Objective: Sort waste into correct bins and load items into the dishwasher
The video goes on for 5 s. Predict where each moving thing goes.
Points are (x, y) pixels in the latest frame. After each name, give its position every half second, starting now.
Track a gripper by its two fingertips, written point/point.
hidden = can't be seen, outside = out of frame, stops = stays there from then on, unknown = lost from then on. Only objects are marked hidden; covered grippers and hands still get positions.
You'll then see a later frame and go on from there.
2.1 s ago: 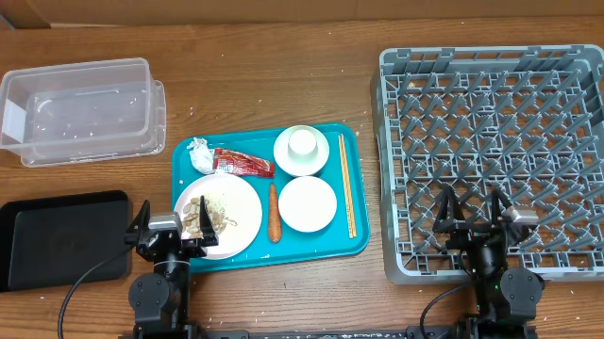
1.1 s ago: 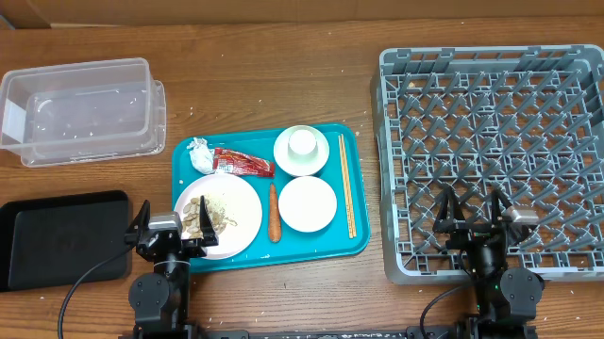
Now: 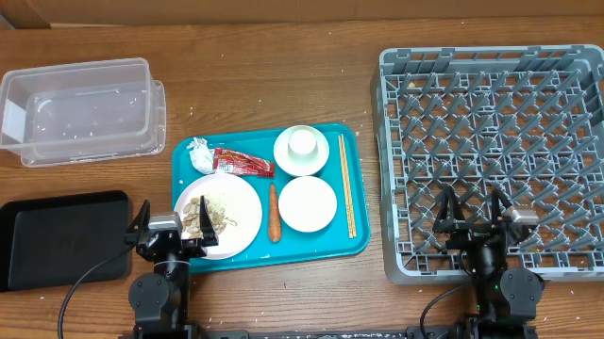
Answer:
robot's left gripper: (149, 202)/(201, 197) (151, 201)/(202, 197) (167, 186)/(214, 191) (178, 187)/(224, 195) (198, 129)/(239, 136) (223, 165)/(262, 158) (214, 166)/(262, 156) (228, 183)/(268, 168) (234, 199)/(268, 186) (236, 194)/(264, 183) (239, 196)/(263, 187)

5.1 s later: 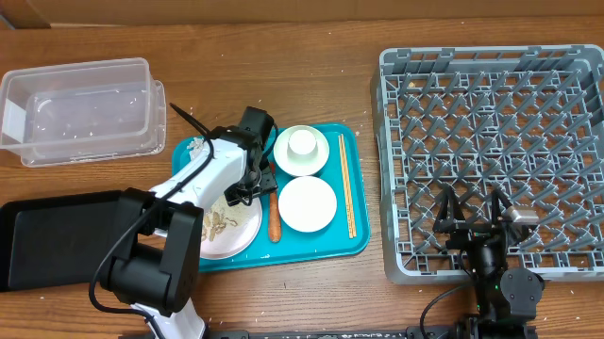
large white plate: (218, 216) (217, 217) (212, 211) (202, 200) (187, 195) (156, 196) (120, 199) (88, 209) (75, 211) (70, 208) (67, 206)
rice and peanut scraps: (208, 218) (207, 219) (202, 213) (193, 203) (179, 198) hidden (97, 205) hidden (72, 227) (71, 232) (70, 240)
carrot: (274, 213) (274, 213) (264, 214) (254, 215) stops
robot's left gripper: (241, 197)/(265, 189) (247, 197)/(256, 195) (248, 194)/(249, 194) (243, 187)/(243, 187) (230, 179)/(231, 179) (199, 181)/(199, 181) (154, 173)/(155, 173) (108, 177)/(108, 176) (79, 173)/(79, 173) (69, 171)/(69, 171) (45, 176)/(45, 176)

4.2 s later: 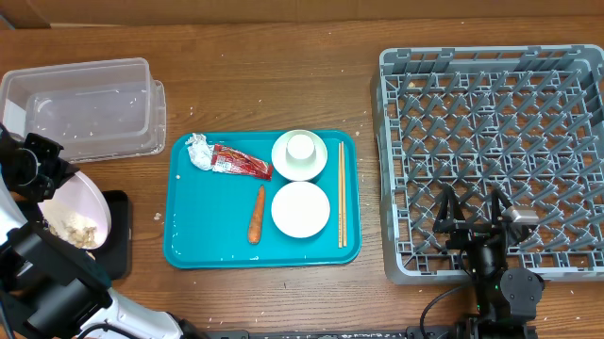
large white plate: (73, 209) (69, 207) (65, 205) (65, 201) (68, 196) (72, 191) (108, 189) (173, 193) (200, 197) (203, 206) (209, 218)
rice and peanut scraps: (72, 227) (71, 235) (70, 243) stops
robot's left gripper: (77, 169)/(77, 169) (56, 178)/(56, 178) (42, 176)/(42, 175) (33, 180)/(33, 179) (26, 177)/(26, 177) (37, 168)/(37, 168) (100, 153)/(100, 153) (221, 168)/(222, 168) (241, 180)/(242, 180) (245, 193)/(245, 193) (244, 205)/(251, 203)

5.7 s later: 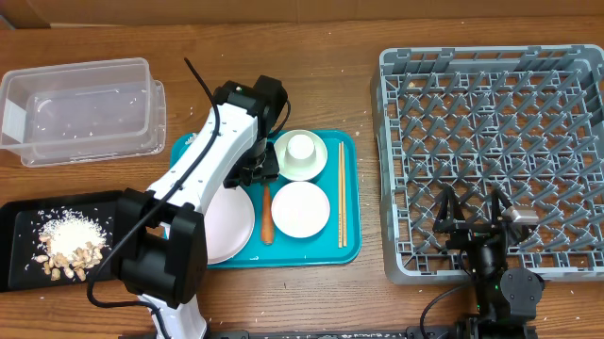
red wrapper: hidden hidden (242, 163) (242, 163) (241, 163) (240, 161) (241, 140) (225, 119) (165, 124) (106, 130) (104, 133)
robot's left gripper: (235, 187)/(260, 182) (222, 171)/(255, 162) (217, 158)/(245, 139) (237, 167)/(259, 148) (239, 159)/(250, 149) (243, 159)/(244, 159) (248, 127)/(248, 127) (207, 81)/(207, 81) (86, 51)/(86, 51) (61, 95)/(88, 54) (140, 104)/(175, 74)

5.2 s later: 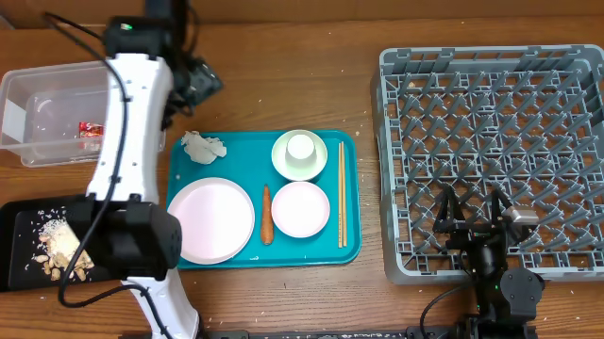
crumpled white napkin: (203, 147) (203, 147) (203, 147) (205, 150) (199, 132) hidden (98, 132) stops
robot's left gripper: (171, 121)/(206, 95) (182, 157)/(214, 137) (188, 159)/(218, 139) (193, 160)/(213, 148) (199, 155)/(199, 154) (148, 69)/(148, 69) (80, 114)/(103, 89) (116, 100)/(154, 64) (219, 128)/(263, 111) (191, 107)/(234, 85) (123, 89)/(164, 56)
robot's right gripper: (448, 187)/(492, 190) (448, 187)/(492, 190) (448, 187)/(492, 190) (448, 187)/(492, 190) (448, 187)/(492, 190) (448, 187)/(492, 190) (448, 187)/(492, 190) (448, 187)/(492, 190) (448, 187)/(492, 190) (448, 187)/(492, 190) (458, 181)/(503, 184)

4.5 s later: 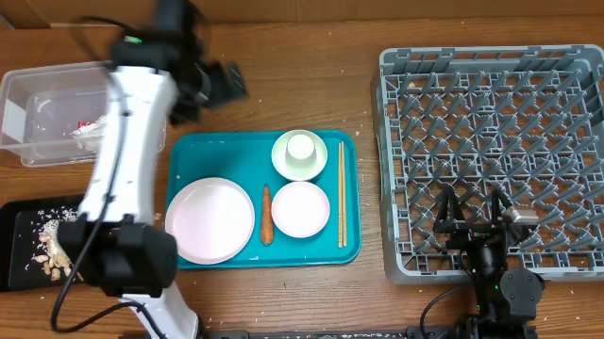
small white cup: (300, 150) (300, 150) (300, 150) (300, 150) (300, 150) (300, 150) (300, 150) hidden hidden hidden (492, 72)
robot's left gripper: (191, 107)/(234, 85) (123, 89)/(164, 56) (119, 90)/(160, 57) stops
robot's right gripper: (448, 187)/(492, 190) (458, 181)/(503, 184) (457, 197)/(475, 178) (454, 147)/(475, 143) (322, 103)/(368, 107) (284, 115)/(329, 113) (277, 140)/(320, 135) (279, 152)/(319, 148) (285, 154)/(315, 151) (306, 124)/(336, 122) (499, 53)/(530, 69)

